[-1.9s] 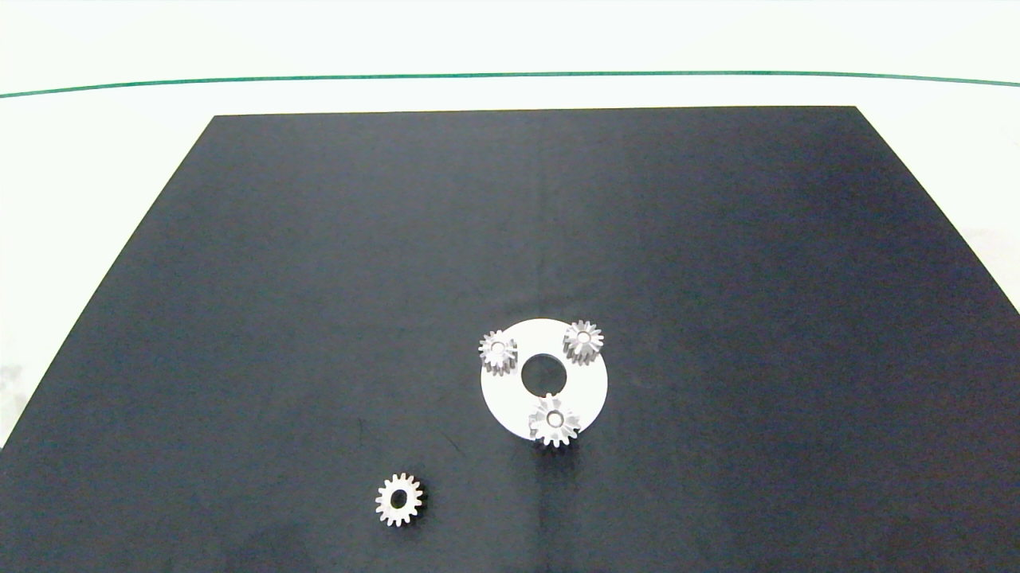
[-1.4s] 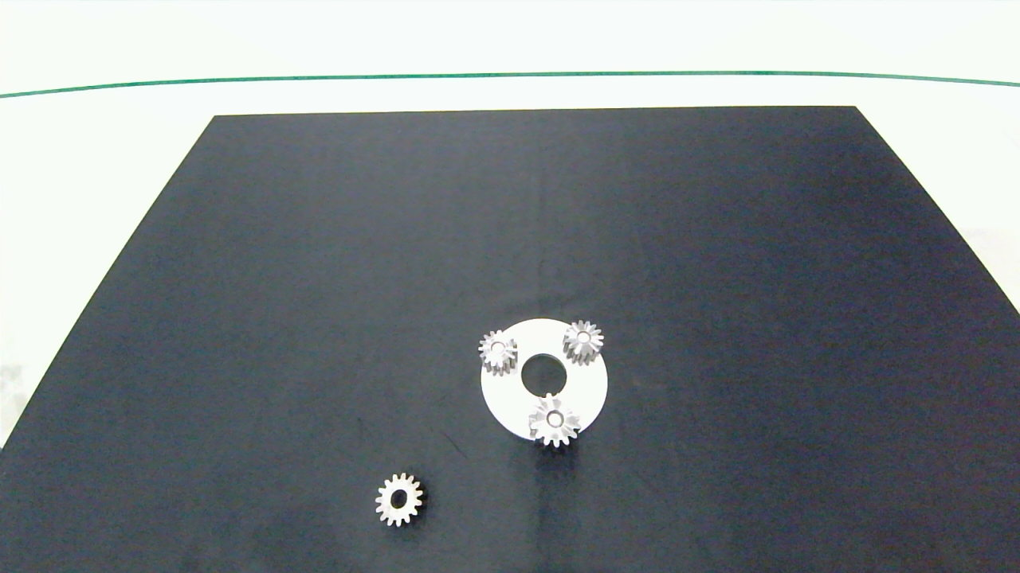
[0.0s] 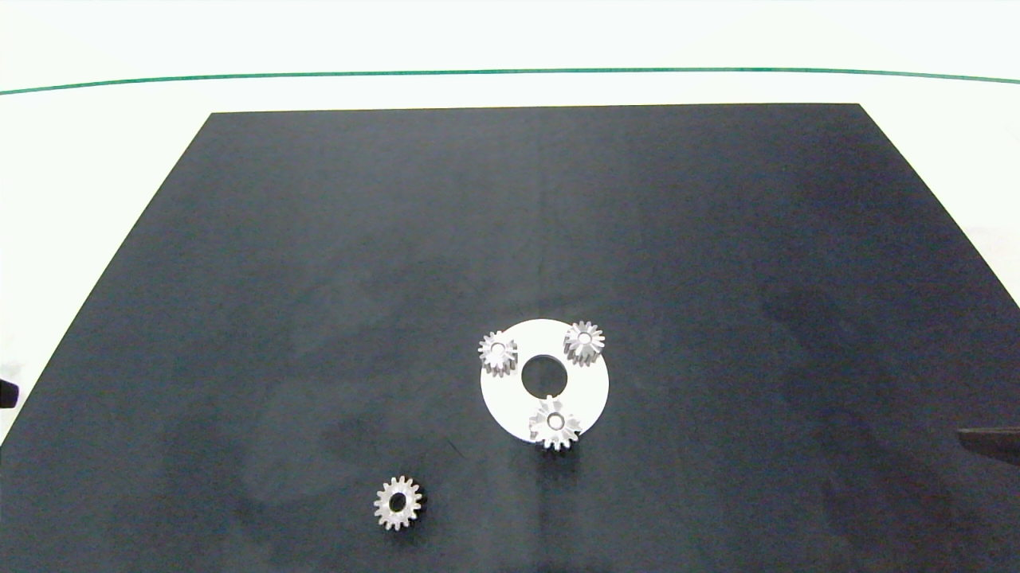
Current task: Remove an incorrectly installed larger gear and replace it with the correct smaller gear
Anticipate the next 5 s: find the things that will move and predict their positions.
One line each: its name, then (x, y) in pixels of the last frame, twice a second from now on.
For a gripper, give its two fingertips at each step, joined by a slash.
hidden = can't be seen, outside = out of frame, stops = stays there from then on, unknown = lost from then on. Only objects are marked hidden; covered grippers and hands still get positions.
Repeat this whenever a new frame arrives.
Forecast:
left gripper: (18, 395)/(18, 399) (53, 413)/(53, 417) (40, 419)/(40, 424) (24, 417)/(24, 422) (19, 415)/(19, 420) (14, 415)/(14, 420) stops
right gripper: (961, 442)/(958, 433) (903, 456)/(901, 448) (875, 436)/(871, 427) (794, 404)/(789, 396) (657, 419)/(653, 411) (601, 433)/(599, 427) (547, 427)/(546, 419) (517, 439)/(531, 417) (509, 454)/(548, 404) (515, 460)/(557, 401) (519, 463)/(563, 399)

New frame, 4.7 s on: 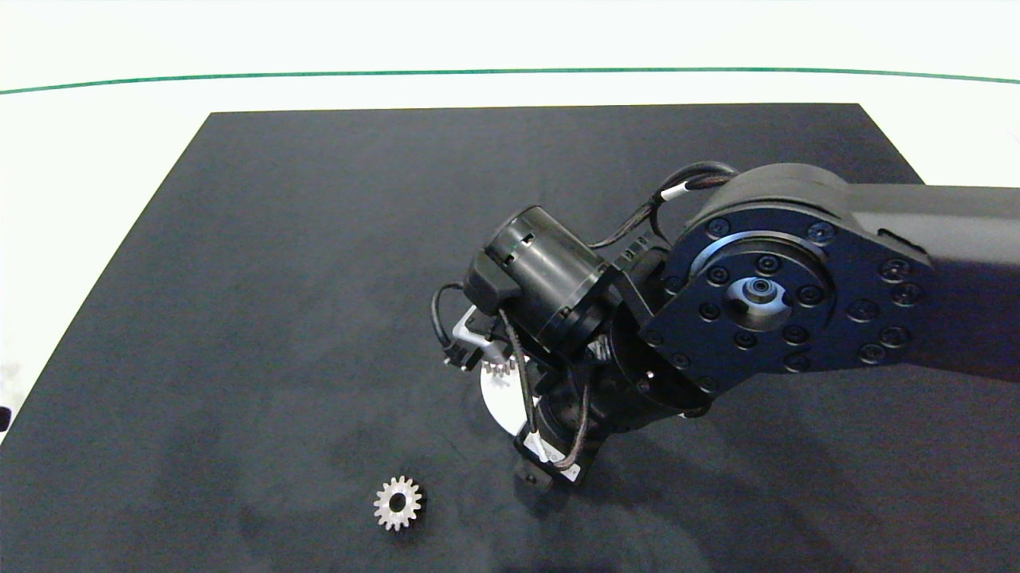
larger silver gear: hidden hidden hidden hidden hidden hidden hidden hidden (566, 422) (624, 444) (683, 467)
right gripper: (518, 463)/(561, 399) (521, 463)/(565, 399) (525, 463)/(569, 397) (530, 461)/(573, 396) (534, 455)/(572, 398) (539, 446)/(569, 403) (541, 445)/(570, 403) (543, 446)/(572, 403) (551, 444)/(580, 401) (608, 466)/(640, 423) (665, 489)/(700, 445)

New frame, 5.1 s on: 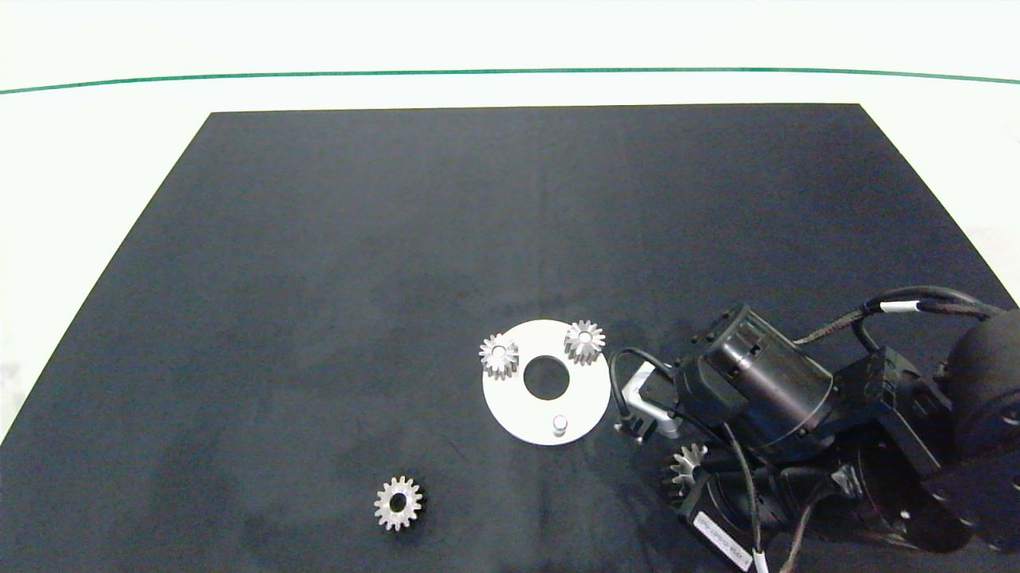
larger silver gear: (698, 473) (705, 482) (712, 492) (714, 494) stops
left gripper: outside outside outside outside outside (37, 439)/(37, 442) (175, 423)/(175, 420) (229, 433)/(229, 429) (269, 447)/(269, 442) (346, 492)/(346, 486) (394, 505)/(394, 498)
right gripper: (681, 495)/(716, 450) (688, 505)/(723, 460) (695, 514)/(730, 470) (693, 520)/(734, 468) (683, 537)/(749, 461) (701, 482)/(740, 441) (796, 387)/(802, 374) (806, 384)/(806, 375) (802, 395)/(800, 387) stops

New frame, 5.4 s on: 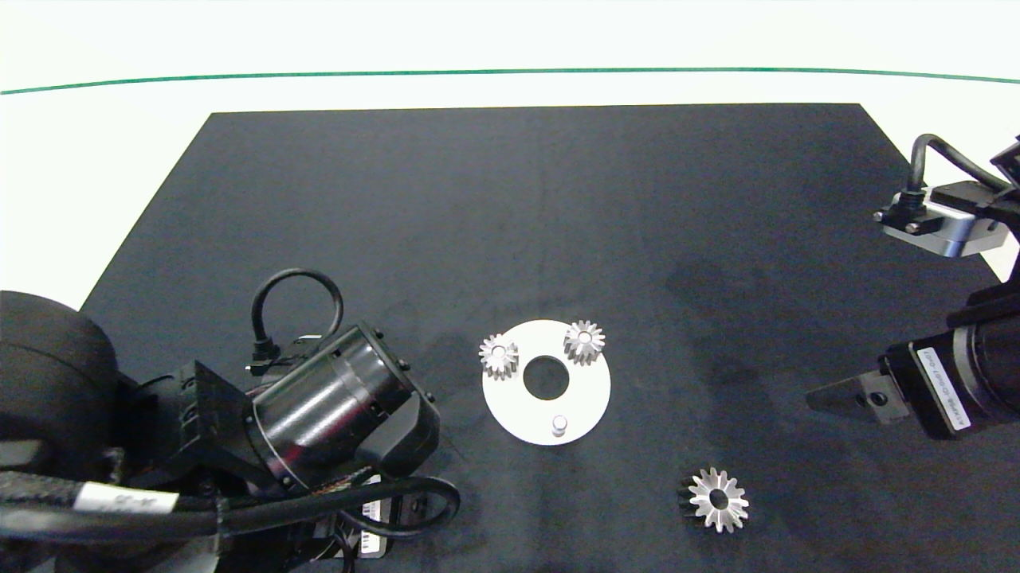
left gripper: (427, 509)/(426, 501) (423, 539)/(420, 514) (414, 551)/(411, 492) (405, 549)/(404, 477) (403, 542)/(403, 470) (402, 538)/(402, 469) (400, 534)/(400, 469) (399, 531)/(400, 474) stops
right gripper: (808, 403)/(805, 395) (808, 406)/(805, 397) (811, 411)/(808, 401) (811, 412)/(808, 402) (815, 418)/(812, 407) (819, 420)/(815, 409) (822, 422)/(818, 411) (821, 423)/(818, 414) stops

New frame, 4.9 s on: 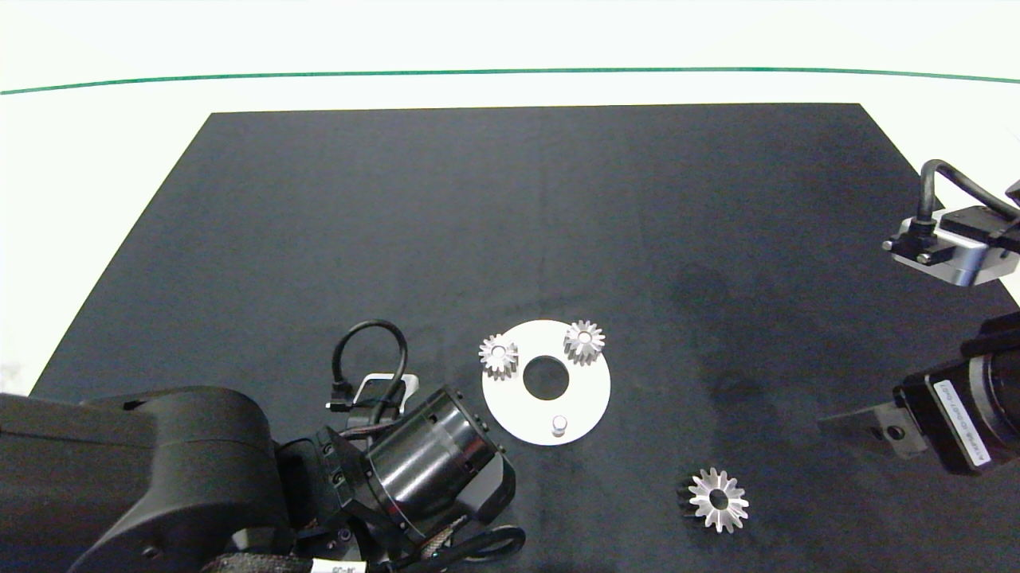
left gripper: (398, 525)/(400, 481) (398, 527)/(402, 482) (397, 528)/(403, 484) (412, 502)/(418, 454) (418, 461)/(423, 410) (427, 441)/(434, 390) (435, 425)/(445, 374) (485, 438)/(501, 388) (524, 439)/(545, 390) (557, 441)/(578, 394) (571, 447)/(588, 401)
right gripper: (822, 430)/(819, 420) (830, 430)/(826, 419) (837, 430)/(833, 419) (828, 436)/(823, 425) (862, 435)/(856, 422) (890, 426)/(884, 413) (916, 417)/(910, 403) (954, 396)/(947, 381) (988, 379)/(982, 364) (1010, 377)/(1006, 363) outside

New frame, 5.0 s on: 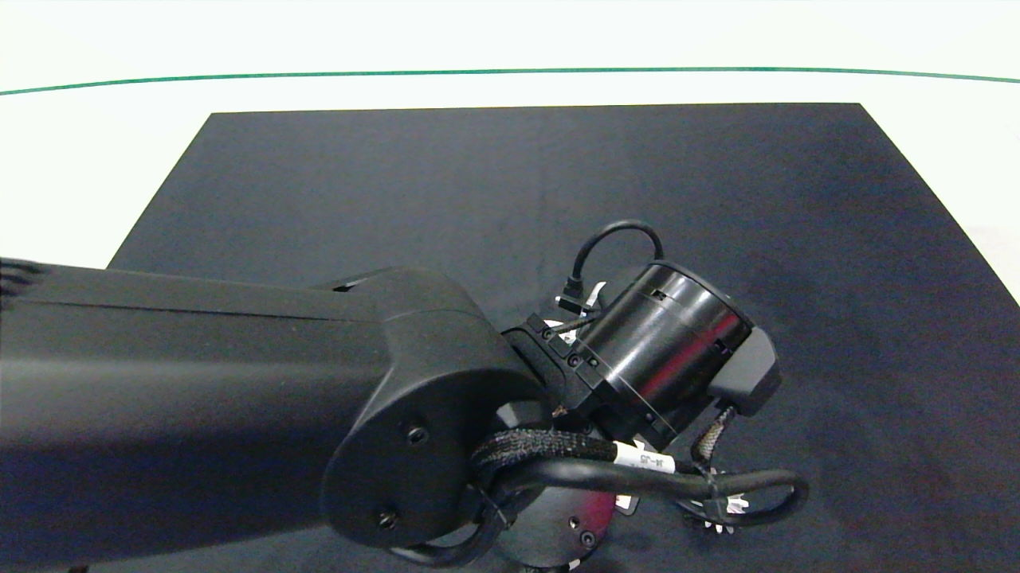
left gripper: (571, 447)/(588, 401) (562, 447)/(579, 404) (558, 447)/(574, 404) (558, 447)/(574, 404) (550, 447)/(566, 404) (549, 453)/(568, 399) (547, 458)/(572, 388) (471, 447)/(480, 386) (271, 357)/(271, 350) (227, 352)/(227, 348) (225, 349)/(225, 344)
right gripper: outside outside outside outside outside outside outside outside (977, 371)/(971, 357) (951, 366)/(946, 353) (943, 364)/(937, 350)

